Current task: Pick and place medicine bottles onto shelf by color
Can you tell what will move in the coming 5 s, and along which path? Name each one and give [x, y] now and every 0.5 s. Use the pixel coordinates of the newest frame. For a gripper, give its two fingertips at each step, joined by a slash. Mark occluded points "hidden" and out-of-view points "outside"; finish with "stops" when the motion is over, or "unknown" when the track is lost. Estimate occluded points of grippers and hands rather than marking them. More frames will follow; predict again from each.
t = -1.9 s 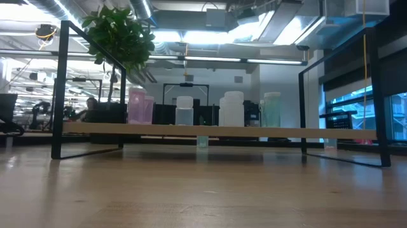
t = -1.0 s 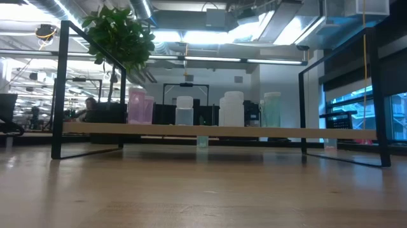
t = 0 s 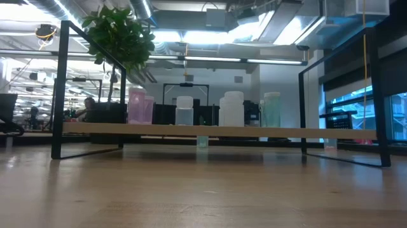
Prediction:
robot's right gripper: outside outside outside/[330, 12] outside/[347, 46] outside/[357, 68] outside/[362, 112] outside/[358, 113] outside/[375, 135] outside outside outside

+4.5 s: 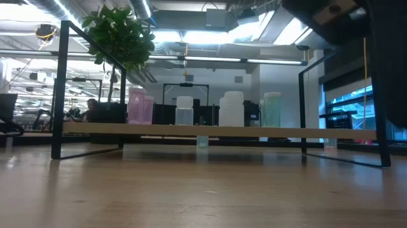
white medicine bottle: hidden [347, 10] [281, 13] [226, 1] [230, 4] [230, 4] [230, 4] [231, 4] [244, 5] stops
robot's right gripper: outside outside outside outside outside outside outside outside outside outside outside/[219, 2]

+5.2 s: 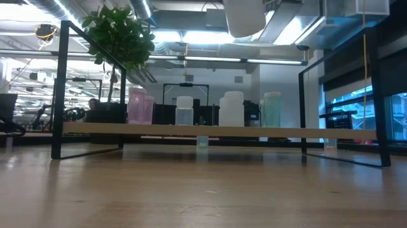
white medicine bottle: [244, 7] [259, 0] [244, 42] [236, 75] [239, 92] [240, 102] stops
robot's right gripper: outside/[224, 4] outside [233, 30]/[234, 40] [222, 76]/[227, 80] [228, 95]/[234, 96] [226, 98]/[232, 100] [226, 98]/[232, 101] [226, 98]/[232, 102] [230, 100]/[237, 103] [230, 76]/[237, 82] [248, 4]/[249, 17]

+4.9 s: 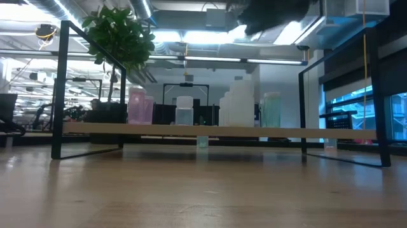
robot's right gripper: [241, 25]/[245, 35] outside outside outside outside outside outside outside outside outside outside

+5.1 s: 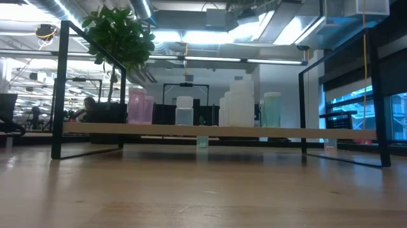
pink pill bottle with white cap: hidden hidden hidden hidden [257, 21] [328, 86] [350, 134] [350, 144] stops
robot's right gripper: outside outside outside outside outside/[246, 10] [346, 102]/[326, 107] [354, 143]/[332, 142] [358, 154]/[334, 151] [368, 154]/[324, 149] outside/[343, 150] [357, 31]/[313, 58]

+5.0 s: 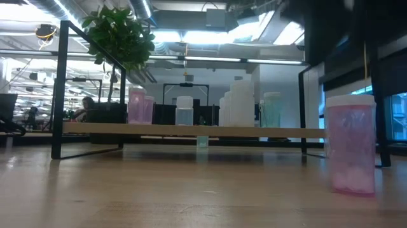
robot's left gripper: outside outside outside outside [317, 24]/outside [325, 11]/outside [336, 27]/outside [333, 53]/[389, 13] [332, 58]/[392, 16] [322, 93]/[378, 69] [323, 102]/[378, 83]
robot's right gripper: [359, 44]/[314, 68] outside outside outside outside outside outside outside outside stops

